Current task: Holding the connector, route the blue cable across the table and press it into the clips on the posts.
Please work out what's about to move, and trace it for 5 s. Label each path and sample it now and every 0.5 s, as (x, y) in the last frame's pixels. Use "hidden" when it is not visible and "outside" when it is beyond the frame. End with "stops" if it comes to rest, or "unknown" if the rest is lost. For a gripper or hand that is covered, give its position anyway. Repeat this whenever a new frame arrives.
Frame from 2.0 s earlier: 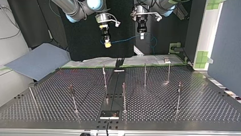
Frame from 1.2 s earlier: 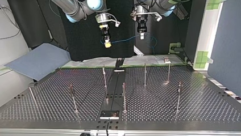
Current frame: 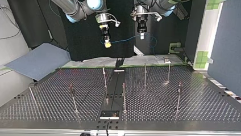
blue cable with connector: (139, 36) (139, 36) (139, 36) (139, 35) (139, 34) (141, 33) (141, 34) (142, 34) (143, 44) (149, 51) (154, 56)
robot's left gripper: (142, 39) (142, 39) (142, 39) (142, 38) (142, 38) (147, 36) (147, 36) (152, 34) (157, 40) (166, 47) (175, 57)
robot's right gripper: (108, 45) (108, 45) (108, 45) (110, 43) (110, 38) (110, 38) (110, 39) (114, 49) (121, 56) (125, 62) (128, 66)

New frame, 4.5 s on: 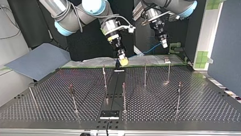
blue cable with connector: (149, 51) (154, 56) (158, 60) (162, 69) (165, 75) (167, 79) (169, 82) (170, 85) (170, 85) (168, 85) (166, 85)
robot's left gripper: (166, 47) (175, 57) (183, 67) (186, 74) (190, 79) (191, 86) (193, 91) (196, 95) (192, 92) (192, 88) (184, 78)
robot's right gripper: (125, 62) (128, 66) (131, 68) (136, 73) (139, 78) (142, 85) (143, 85) (143, 88) (142, 88) (140, 89) (139, 89)

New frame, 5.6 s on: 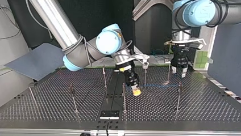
blue cable with connector: (165, 85) (165, 85) (165, 86) (165, 86) (165, 85) (164, 79) (161, 70) (157, 62) (157, 61) (157, 62) (156, 64)
robot's left gripper: (180, 75) (172, 82) (171, 90) (170, 91) (170, 90) (169, 82) (164, 73) (159, 63) (158, 65) (155, 66) (154, 68)
robot's right gripper: (137, 90) (137, 90) (137, 89) (137, 89) (137, 89) (137, 86) (134, 79) (130, 71) (132, 65) (131, 63) (128, 66)

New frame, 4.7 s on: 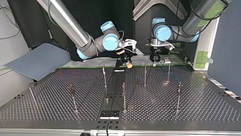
blue cable with connector: (156, 63) (156, 65) (154, 68) (153, 68) (153, 68) (153, 67) (152, 65) (152, 64) stops
robot's left gripper: (155, 66) (154, 70) (154, 75) (156, 76) (156, 73) (155, 68) (151, 64) (142, 63) (135, 64) (134, 69) (133, 72)
robot's right gripper: (130, 64) (127, 68) (124, 70) (120, 71) (119, 72) (118, 72) (117, 72) (116, 72) (115, 73) stops

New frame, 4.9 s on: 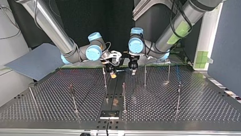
blue cable with connector: (151, 64) (150, 64) (149, 65) (148, 66) (146, 68) (143, 73) (143, 76) (143, 78) (144, 80) (143, 83) (142, 85)
robot's left gripper: (133, 72) (133, 70) (133, 70) (133, 72) (134, 75) (135, 80) (138, 88) (135, 87) (138, 93) (138, 97) (140, 101)
robot's right gripper: (114, 74) (114, 74) (113, 76) (110, 79) (106, 80) (101, 83) (96, 85) (100, 84) (102, 85) (100, 89) (94, 92)

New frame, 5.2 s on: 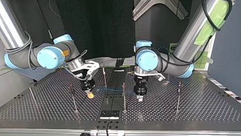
blue cable with connector: (141, 85) (140, 82) (137, 79) (136, 79) (135, 79) (135, 79) (135, 80) (134, 82) (134, 82) (134, 84) (135, 82)
robot's left gripper: (140, 100) (139, 91) (132, 83) (119, 78) (113, 79) (113, 85) (112, 92) (112, 99) (113, 99) (113, 98) (113, 92)
robot's right gripper: (93, 92) (92, 92) (88, 94) (85, 93) stops

